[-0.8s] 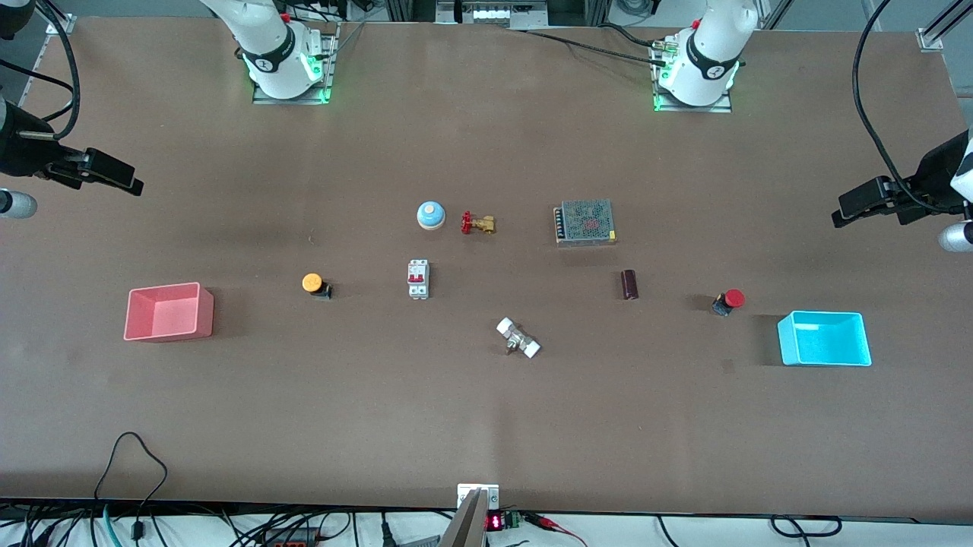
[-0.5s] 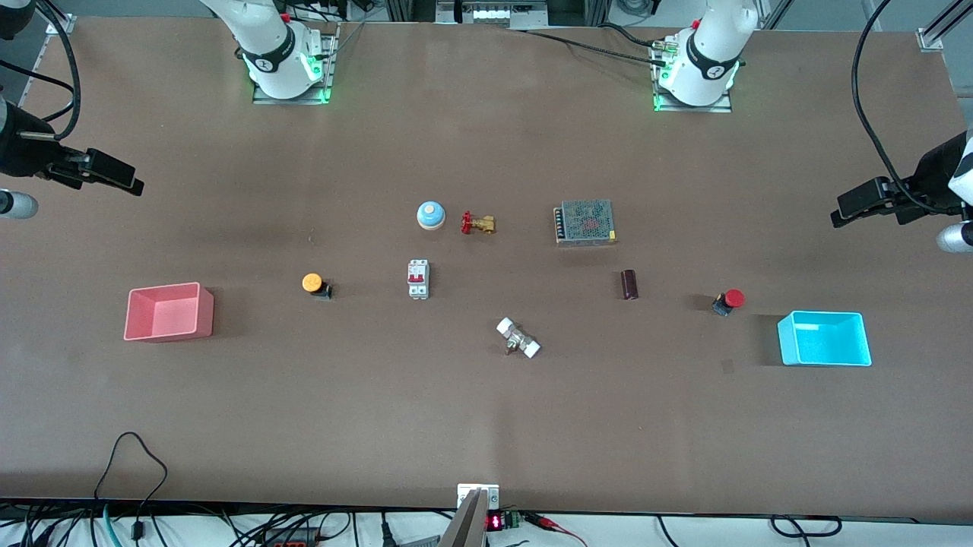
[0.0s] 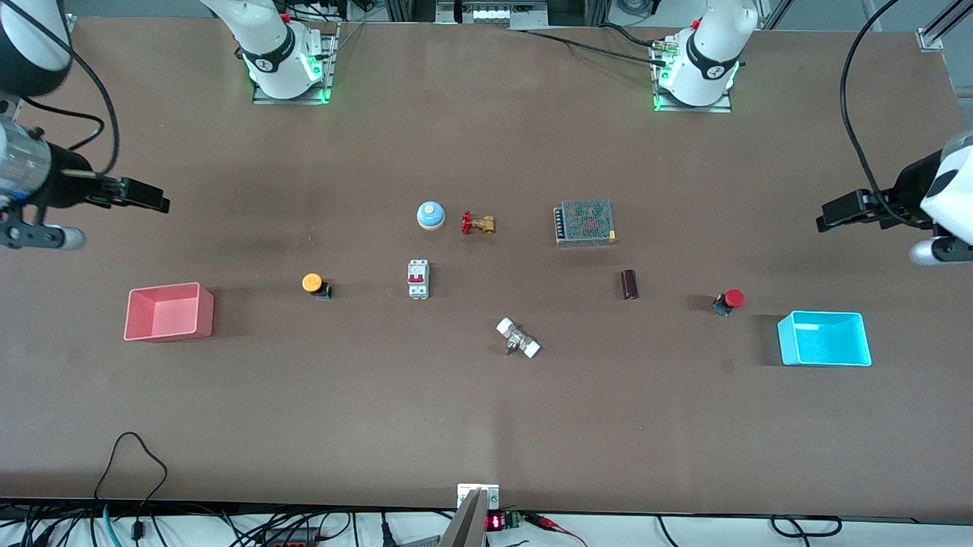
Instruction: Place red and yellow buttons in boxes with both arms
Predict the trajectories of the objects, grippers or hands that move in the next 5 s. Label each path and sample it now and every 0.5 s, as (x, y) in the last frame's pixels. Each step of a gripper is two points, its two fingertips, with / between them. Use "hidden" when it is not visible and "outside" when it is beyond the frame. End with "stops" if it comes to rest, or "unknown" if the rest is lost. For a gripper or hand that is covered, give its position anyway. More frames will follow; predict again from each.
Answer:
yellow push button: (316, 286) (316, 286) (316, 286) (316, 286) (316, 286) (316, 286) (318, 285) (316, 285) (266, 286) (169, 288) (163, 299)
red push button: (728, 301) (728, 301) (728, 301) (728, 301) (728, 301) (728, 301) (728, 301) (730, 304) (765, 305) (837, 303) (850, 318)
robot's left gripper: (819, 226)/(875, 224) (784, 259)/(836, 256) (747, 303)/(792, 302) (729, 304)/(770, 312) (711, 284)/(748, 298) (709, 284)/(745, 301) (709, 286)/(743, 303) (716, 293)/(731, 301) (749, 301)/(767, 309) (821, 295)/(841, 297) (843, 313)/(863, 312)
robot's right gripper: (114, 204)/(166, 207) (181, 260)/(228, 261) (255, 283)/(298, 287) (280, 292)/(320, 295) (291, 294)/(331, 296) (297, 296)/(336, 295) (305, 293)/(332, 292) (311, 291)/(328, 290) (265, 300)/(284, 298) (139, 296)/(161, 292) (158, 317)/(177, 312)

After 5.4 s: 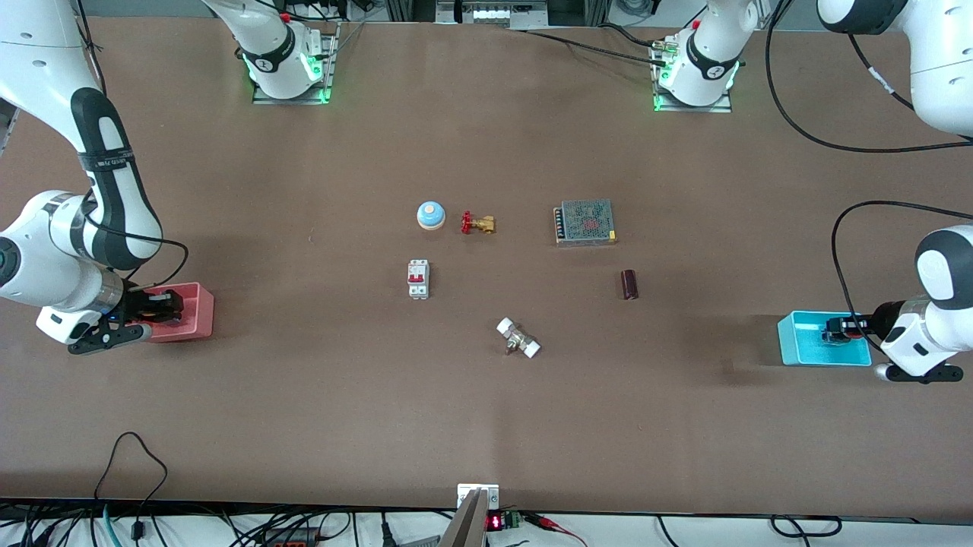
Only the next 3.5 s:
red push button: (844, 331) (835, 334) (830, 337) stops
robot's left gripper: (829, 326)/(847, 326) (821, 329)/(839, 329) (816, 333)/(834, 333) (813, 336)/(833, 336) (820, 337)/(864, 337) (866, 316)/(925, 321) (872, 249)/(932, 245) (861, 221)/(923, 219)
robot's right gripper: (159, 318)/(177, 313) (170, 316)/(188, 311) (164, 318)/(191, 312) (153, 322)/(187, 314) (120, 300)/(157, 292) (99, 242)/(154, 235) (72, 200)/(133, 194) (78, 194)/(139, 191)

